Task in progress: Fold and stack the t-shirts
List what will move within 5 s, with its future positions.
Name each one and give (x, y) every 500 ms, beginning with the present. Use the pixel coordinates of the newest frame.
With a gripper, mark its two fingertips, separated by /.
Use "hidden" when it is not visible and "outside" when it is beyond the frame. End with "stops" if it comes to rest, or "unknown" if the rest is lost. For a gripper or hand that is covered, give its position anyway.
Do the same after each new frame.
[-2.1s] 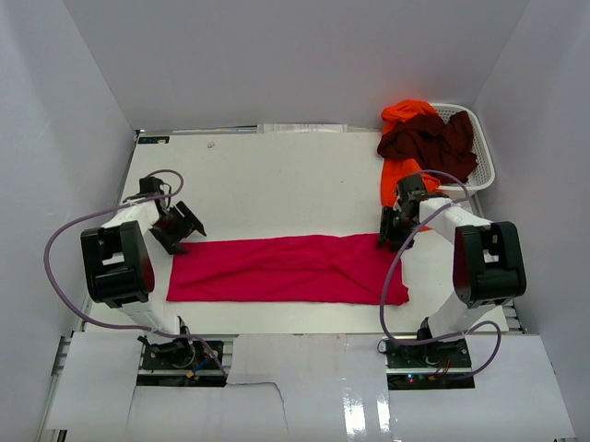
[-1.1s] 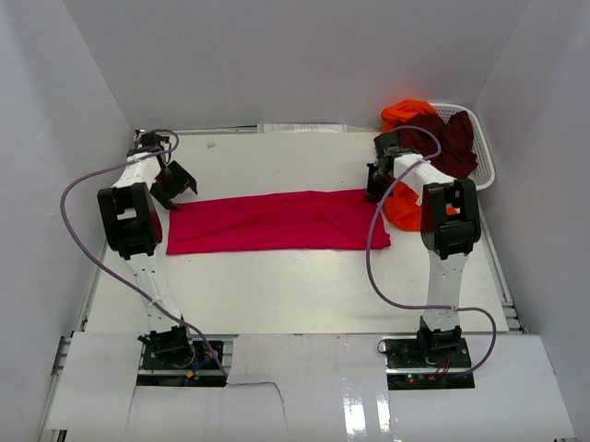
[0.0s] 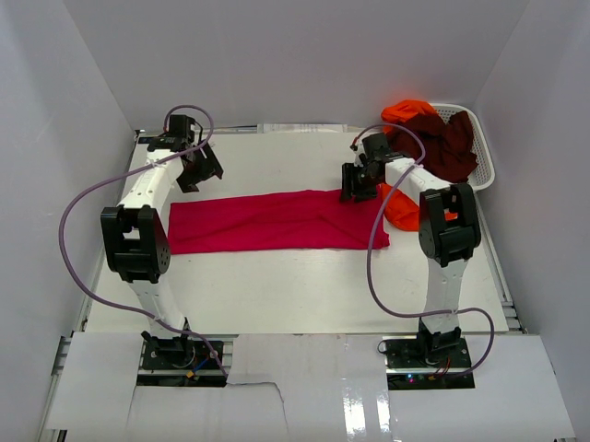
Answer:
crimson t-shirt: (284, 222) (284, 222) (284, 223) (282, 227) (285, 231) (285, 231) (285, 231) (285, 230) (285, 218) (284, 207) (289, 218)
robot's left gripper: (198, 189)/(220, 177) (198, 194)/(219, 183) (198, 196)/(219, 185) (198, 196)/(219, 185) (196, 202)/(218, 191) (189, 211)/(211, 199) (192, 226)/(213, 214) (179, 232)/(199, 219) (178, 238)/(198, 225) (194, 254)/(212, 238) (227, 289)/(247, 274)
robot's right gripper: (341, 201)/(354, 201) (340, 204)/(340, 204) (340, 212)/(340, 212) (341, 246)/(341, 246) (323, 255)/(331, 256) (332, 219)/(343, 219) (360, 220)/(371, 221) (364, 222)/(374, 223) (359, 200)/(368, 201) (348, 163)/(357, 167) (341, 157)/(352, 161)

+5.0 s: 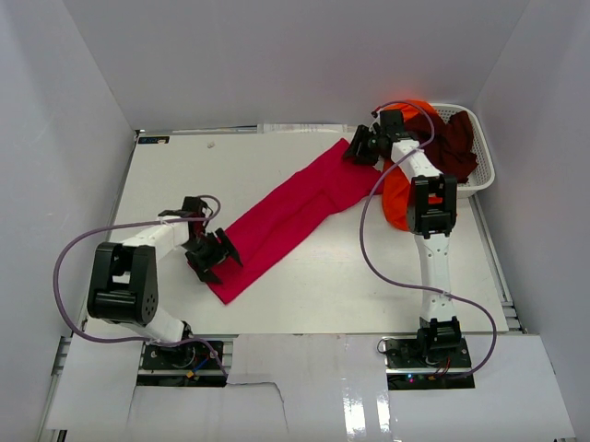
crimson t-shirt: (289, 216) (287, 230) (279, 235) (279, 235) (279, 235) (279, 235) (273, 228) (257, 214) (251, 209) stops
robot's left gripper: (222, 281)/(242, 265) (240, 321)/(264, 308) (261, 306)/(288, 294) (280, 193)/(307, 187) (298, 183)/(320, 180) (295, 195)/(314, 190) (287, 188)/(304, 180) (248, 171)/(262, 158) (242, 167)/(257, 152) (210, 239)/(233, 226) (194, 252)/(218, 242)
robot's right gripper: (343, 158)/(353, 162) (324, 156)/(336, 161) (311, 156)/(322, 162) (326, 151)/(340, 154) (337, 192)/(351, 197) (334, 191)/(348, 197) (327, 179)/(340, 185) (317, 169)/(327, 176) (325, 197)/(337, 201) (304, 261)/(318, 261) (266, 267)/(280, 265)

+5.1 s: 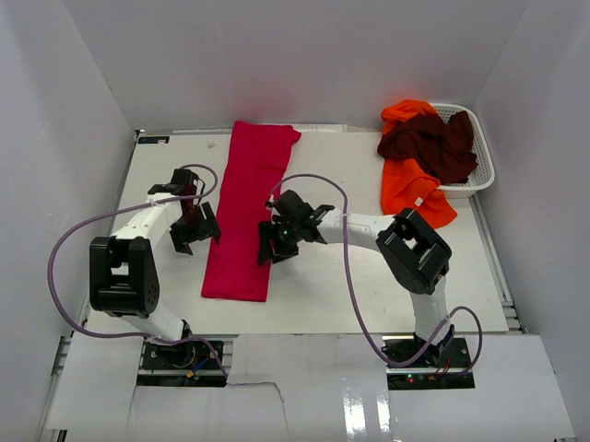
crimson t-shirt: (251, 209) (251, 209) (251, 209) (251, 209) (252, 209) (255, 212) (258, 219) (260, 227) (261, 232) stops
robot's left gripper: (193, 253)/(217, 243) (198, 258)/(220, 250) (207, 262)/(222, 257) (211, 264)/(216, 263) (215, 263)/(215, 263) (223, 266)/(225, 266) (228, 282)/(238, 279) (234, 303)/(242, 300) (233, 314)/(243, 311) (232, 320)/(241, 316) (231, 329)/(241, 325)
robot's right gripper: (259, 262)/(273, 260) (260, 265)/(273, 263) (263, 267)/(271, 265) (263, 266)/(263, 266) (271, 267)/(271, 267) (271, 268)/(279, 267) (274, 281)/(283, 280) (287, 293)/(294, 292) (292, 301)/(300, 300) (294, 320)/(301, 319) (297, 321)/(299, 321)

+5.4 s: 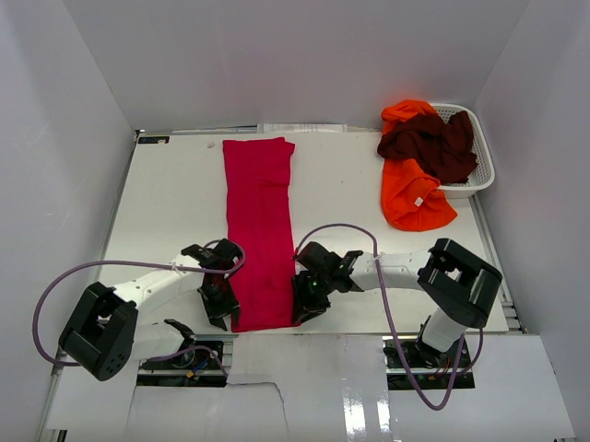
crimson t-shirt: (261, 234) (261, 234) (261, 234) (263, 229) (262, 220) (260, 210) (258, 204) (258, 199) stops
robot's left gripper: (227, 329)/(237, 324) (233, 331)/(241, 327) (241, 328)/(241, 328) (241, 307)/(241, 307) (236, 295)/(236, 295) (234, 248)/(234, 248) (230, 226)/(230, 226) (232, 207)/(232, 207) (229, 202)/(229, 202) (232, 203)/(232, 203) (219, 203)/(237, 193)
robot's right gripper: (293, 321)/(299, 321) (297, 322)/(298, 322) (297, 322)/(297, 322) (307, 315)/(307, 315) (301, 282)/(301, 282) (293, 253)/(293, 253) (285, 221)/(285, 221) (287, 206)/(287, 206) (284, 203)/(284, 203) (283, 196)/(283, 196) (278, 192)/(287, 190)

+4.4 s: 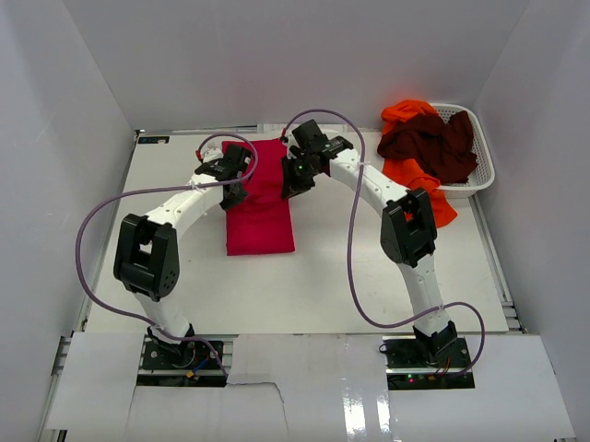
robot's left gripper: (232, 203)/(232, 203) (224, 202)/(235, 195) (206, 198)/(229, 184) (215, 237)/(237, 224) (224, 238)/(244, 224) (228, 248)/(248, 236) (229, 250)/(248, 239) (215, 236)/(236, 225) (228, 258)/(246, 246) (236, 271)/(250, 257) (227, 262)/(239, 249)
robot's right gripper: (284, 197)/(284, 197) (278, 193)/(287, 192) (290, 215)/(301, 214) (289, 230)/(299, 229) (285, 247)/(294, 247) (289, 249)/(289, 249) stops

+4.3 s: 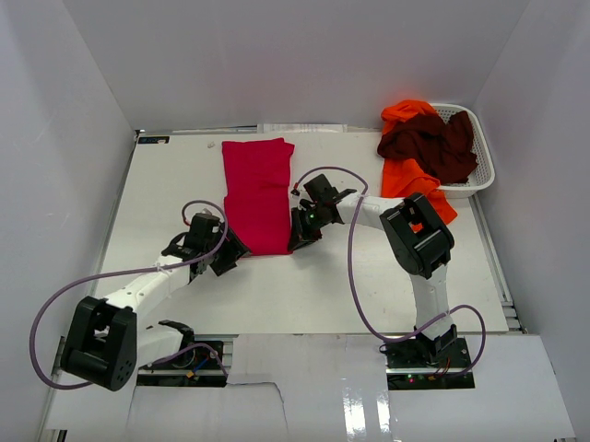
crimson t-shirt: (258, 197) (258, 197) (258, 197) (265, 199) (285, 217) (295, 236) (296, 234) (294, 223) (291, 216) (292, 213) (293, 210)
robot's left gripper: (236, 263)/(251, 251) (231, 263)/(244, 249) (230, 254)/(236, 247) (235, 248)/(235, 248) (258, 267)/(258, 267) (271, 298)/(271, 298) (270, 276)/(270, 276) (265, 251)/(265, 251) (263, 213)/(263, 213) (267, 195)/(267, 195) (265, 187)/(265, 187)
robot's right gripper: (289, 249)/(289, 249) (289, 249)/(289, 249) (289, 249)/(289, 249) (290, 250)/(290, 250) (319, 272)/(319, 272) (335, 291)/(335, 291) (333, 285)/(333, 285) (326, 248)/(326, 248) (323, 223)/(323, 223) (323, 205)/(323, 205) (322, 195)/(322, 195)

